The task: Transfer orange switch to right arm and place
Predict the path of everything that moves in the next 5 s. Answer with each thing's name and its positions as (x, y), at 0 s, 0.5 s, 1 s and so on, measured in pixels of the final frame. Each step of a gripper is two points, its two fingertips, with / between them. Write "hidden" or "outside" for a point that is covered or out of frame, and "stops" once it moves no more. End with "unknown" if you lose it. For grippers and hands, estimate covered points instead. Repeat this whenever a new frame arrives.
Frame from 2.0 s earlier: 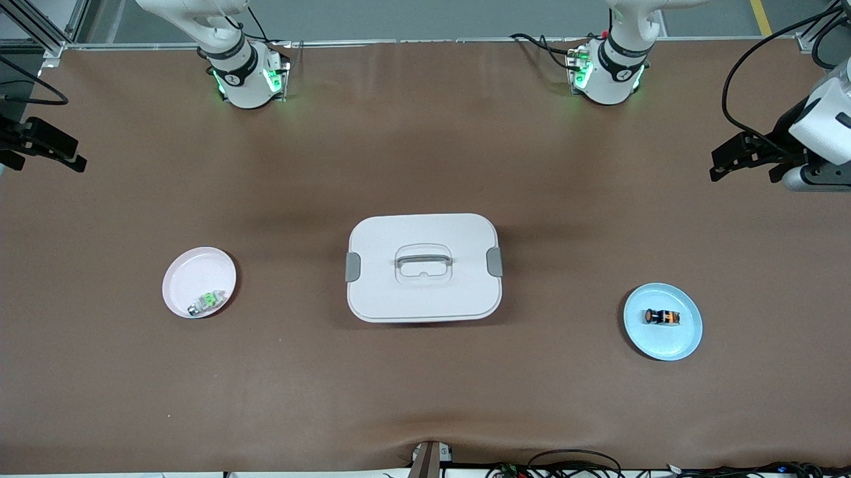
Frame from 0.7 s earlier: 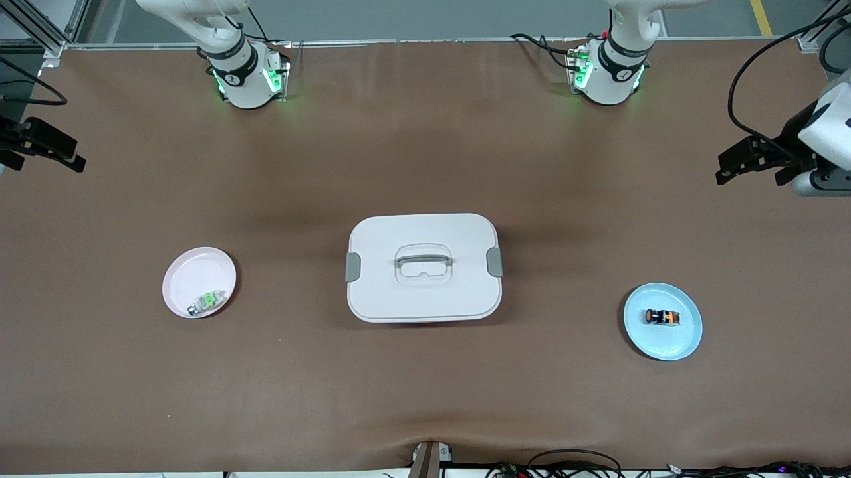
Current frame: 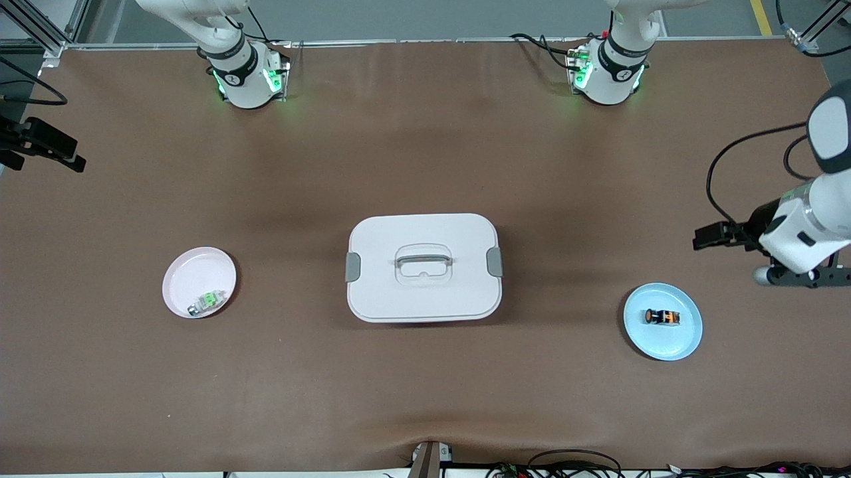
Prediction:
orange and black switch: (662, 317) (662, 317) (662, 317) (662, 317) (662, 317) (662, 317) (662, 317) (662, 317) (668, 311) (676, 300) (685, 290)
robot's left gripper: (696, 247)/(743, 248) (684, 282)/(728, 283) (663, 303)/(703, 305) (654, 308)/(693, 314) (650, 315)/(688, 320) (646, 315)/(683, 321) (643, 315)/(680, 320) (643, 317)/(679, 320) (646, 318)/(673, 320) (646, 319)/(673, 320) (670, 299)/(699, 296)
robot's right gripper: (24, 165)/(81, 166) (24, 165)/(81, 167) (25, 168)/(83, 170) (23, 168)/(80, 170) (22, 167)/(79, 169) (20, 164)/(76, 167) (13, 164)/(69, 167) (8, 164)/(64, 168) stops

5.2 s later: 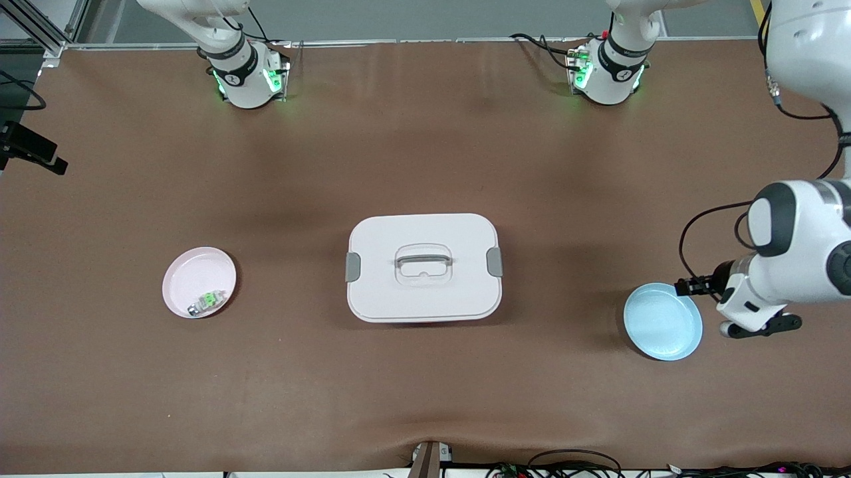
orange and black switch: (687, 287) (686, 260) (660, 235) (589, 208) (510, 190) (434, 173) (388, 168) (369, 167) stops
robot's left gripper: (679, 289)/(709, 283) (681, 263)/(706, 249) (649, 253)/(662, 227) (588, 231)/(592, 195) (518, 218)/(518, 178) (429, 198)/(431, 160) (380, 198)/(380, 163) (368, 191)/(369, 158) stops
robot's right gripper: (7, 164)/(63, 169) (4, 168)/(61, 172) (22, 179)/(75, 183) (77, 196)/(122, 195) (135, 179)/(161, 170) (216, 174)/(242, 159) (291, 175)/(320, 164) (327, 181)/(359, 172) (342, 177)/(375, 165) (344, 178)/(377, 165) (356, 179)/(389, 165)

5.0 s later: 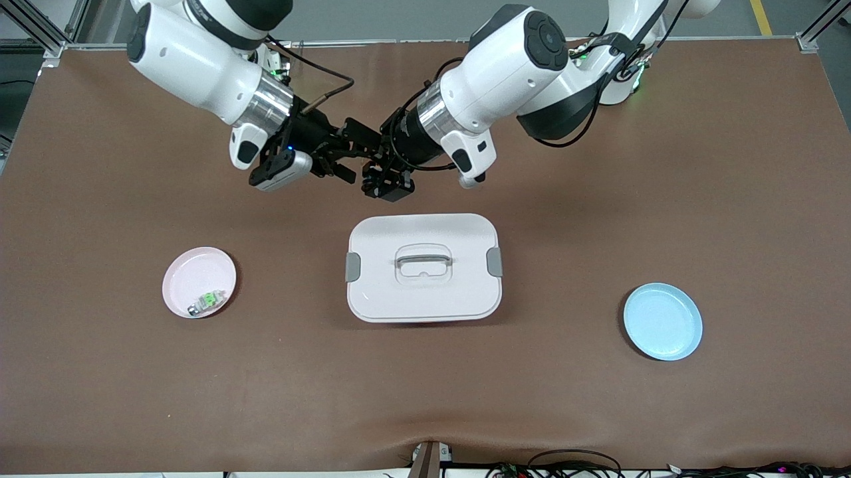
orange and black switch: (371, 167) (371, 170) (370, 173) (369, 176) (368, 179) (348, 181) (284, 193) (236, 208) (201, 224) (203, 238) (206, 253)
robot's left gripper: (369, 193)/(370, 159) (369, 193)/(370, 159) (368, 193)/(369, 160) (368, 193)/(369, 160) (372, 200)/(374, 160) (391, 219)/(391, 173) (419, 233)/(428, 195) (466, 238)/(486, 208) (514, 233)/(547, 213) (579, 230)/(622, 218) (643, 238)/(689, 230)
robot's right gripper: (357, 179)/(390, 165) (363, 179)/(393, 167) (373, 175)/(389, 169) (373, 175)/(388, 169) (372, 177)/(387, 170) (348, 181)/(363, 170) (276, 196)/(290, 182) (224, 214)/(236, 198) (195, 234)/(203, 217) (184, 244)/(191, 229) (199, 263)/(205, 249)

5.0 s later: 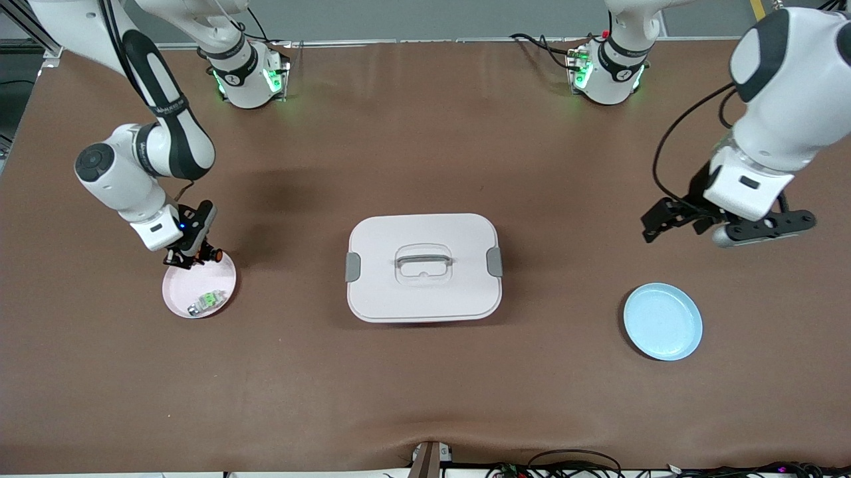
orange and black switch: (206, 254) (201, 263) (198, 268) stops
robot's left gripper: (647, 238)/(693, 231) (700, 243)/(747, 236) (713, 243)/(758, 236) (713, 243)/(758, 236) (711, 243)/(757, 236) (708, 243)/(754, 236) (704, 240)/(750, 234) (699, 219)/(747, 214) (719, 194)/(771, 191) (712, 176)/(764, 173) (711, 175)/(762, 173)
robot's right gripper: (199, 264)/(206, 250) (193, 273)/(200, 259) (189, 277)/(196, 264) (192, 282)/(197, 268) (189, 284)/(197, 267) (181, 293)/(194, 261) (167, 285)/(185, 253) (135, 285)/(164, 256) (110, 277)/(150, 259) (83, 255)/(128, 249) (33, 237)/(84, 232)

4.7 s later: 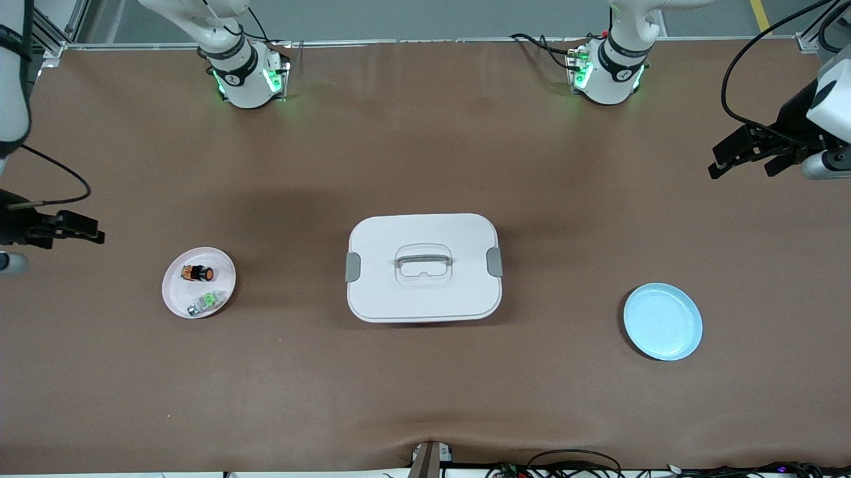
robot's right gripper: (53, 244)/(101, 239) (9, 228)/(64, 222) (5, 225)/(61, 220) (12, 206)/(64, 209) (20, 199)/(70, 201) (27, 187)/(79, 189) (21, 174)/(73, 175) (34, 168)/(86, 168) (34, 167)/(86, 166) (28, 163)/(81, 162) (25, 167)/(79, 165)

